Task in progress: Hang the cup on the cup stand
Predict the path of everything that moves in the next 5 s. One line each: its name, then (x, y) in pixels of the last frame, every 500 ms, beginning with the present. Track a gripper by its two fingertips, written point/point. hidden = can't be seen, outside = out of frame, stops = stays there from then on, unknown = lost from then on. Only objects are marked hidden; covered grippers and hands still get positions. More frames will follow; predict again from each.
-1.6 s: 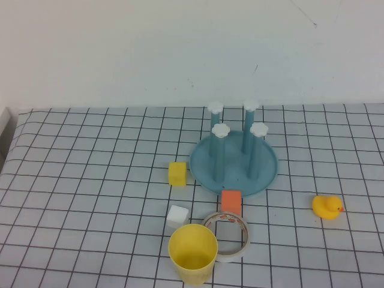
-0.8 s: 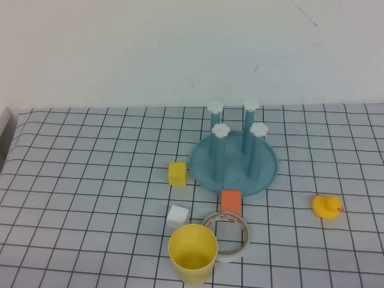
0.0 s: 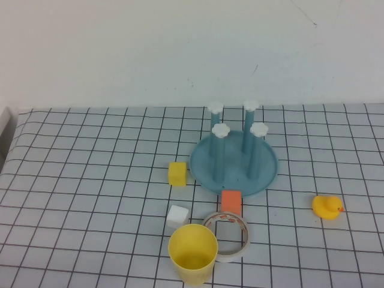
yellow plastic cup: (193, 253) (193, 253) (193, 253) (193, 253) (193, 253) (193, 253) (193, 253) (196, 255) (203, 262) (201, 173) (167, 191)
robot's left gripper: outside (24, 286)/(24, 286) outside (50, 268)/(50, 268) (67, 225)/(67, 225) (143, 205)/(143, 206) (162, 213)/(191, 237) (176, 232)/(200, 251) (190, 249)/(191, 250) (193, 163)/(194, 163) (151, 165)/(152, 166)

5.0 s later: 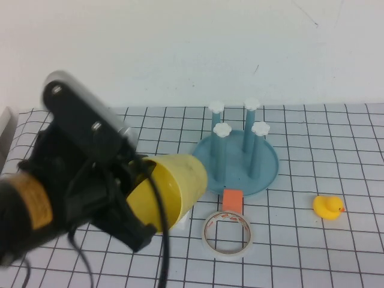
yellow plastic cup: (167, 191) (185, 165) (203, 139) (215, 117) (205, 110) (194, 103) (201, 108) (202, 110) (204, 104) (209, 86) (214, 69)
robot's left gripper: (151, 165)/(152, 166) (183, 116)/(184, 117) (194, 102)/(195, 102) (193, 96)/(193, 97) (196, 101)/(197, 102) (172, 86)/(172, 86) (180, 88)/(181, 89) (181, 86)/(181, 86) (175, 86)/(190, 95) (154, 143)/(181, 164) (126, 269)/(126, 269)
robot's right gripper: outside outside (359, 107)/(350, 134) (344, 95)/(342, 123) (252, 78)/(260, 116) (208, 69)/(221, 108) (201, 56)/(214, 95) (193, 62)/(208, 98) (196, 63)/(211, 93) (219, 58)/(246, 62) (196, 54)/(224, 42)

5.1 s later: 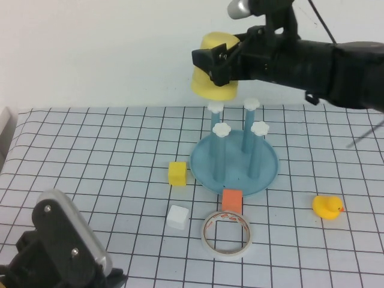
yellow plastic cup: (215, 66) (215, 80) (214, 90) (216, 106) (219, 122) stops
robot's left gripper: (122, 277)/(123, 277) outside outside outside outside outside outside stops
robot's right gripper: (197, 58)/(225, 46) (195, 72)/(221, 62) (197, 85)/(223, 75) (189, 89)/(217, 75) (200, 54)/(208, 53) (211, 39)/(211, 39) (310, 96)/(310, 96) outside outside outside outside

